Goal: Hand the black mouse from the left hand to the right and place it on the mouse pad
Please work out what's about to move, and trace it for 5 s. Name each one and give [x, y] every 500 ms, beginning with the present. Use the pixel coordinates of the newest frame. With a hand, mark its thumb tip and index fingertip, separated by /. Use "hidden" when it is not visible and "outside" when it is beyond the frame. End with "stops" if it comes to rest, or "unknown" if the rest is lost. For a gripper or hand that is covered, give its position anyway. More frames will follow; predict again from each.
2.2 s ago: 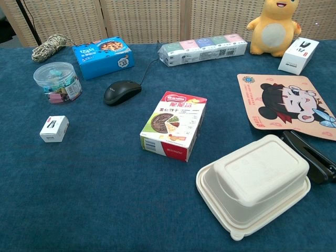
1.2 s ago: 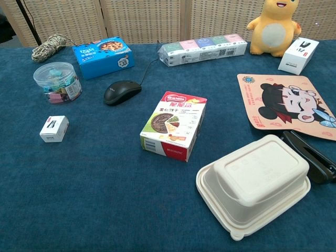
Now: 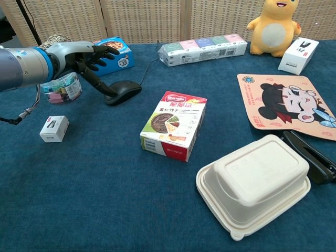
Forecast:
black computer mouse: [122, 92] [122, 92] [122, 92] [122, 92] [122, 92] [129, 81] [139, 74] [156, 87] [172, 99] [175, 104] [175, 104]
left robot hand: [116, 94]/[119, 53] [126, 102]/[123, 66] [128, 99]/[125, 68] [127, 100]/[126, 69] [128, 98]/[130, 80] [135, 87]/[138, 68] [144, 80]/[149, 60] [162, 93]/[167, 72] [179, 106]/[179, 80] [185, 112]/[178, 66] [170, 108]/[162, 55]

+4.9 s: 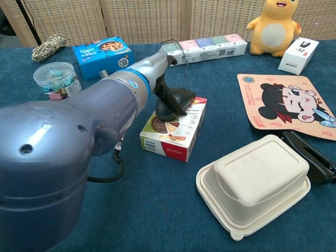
black computer mouse: [175, 104] [175, 104] [175, 104] [175, 104] [175, 104] [175, 104] [175, 104] [173, 103] [181, 92] [241, 82] [279, 89]
left robot hand: [185, 114]/[176, 62] [111, 85]/[108, 24] [46, 67]/[43, 1] outside outside outside outside outside outside outside outside
right robot hand: outside outside outside [293, 93]/[253, 40] [207, 112]/[160, 63] [190, 111]/[150, 75] [193, 115]/[159, 88] [186, 116]/[160, 93] [192, 103]/[169, 82] [252, 93]/[228, 75] [290, 98]/[263, 83]

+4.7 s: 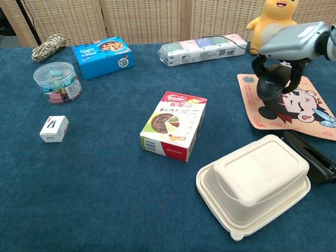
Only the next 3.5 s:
black computer mouse: [274, 82] [283, 93] [286, 94] [285, 93] [274, 91] stops
right robot hand: [285, 92]/[259, 76] [294, 102]/[266, 87] [297, 102]/[268, 88] [298, 100]/[268, 87] [293, 88]/[260, 78] [296, 67]/[257, 52] outside outside

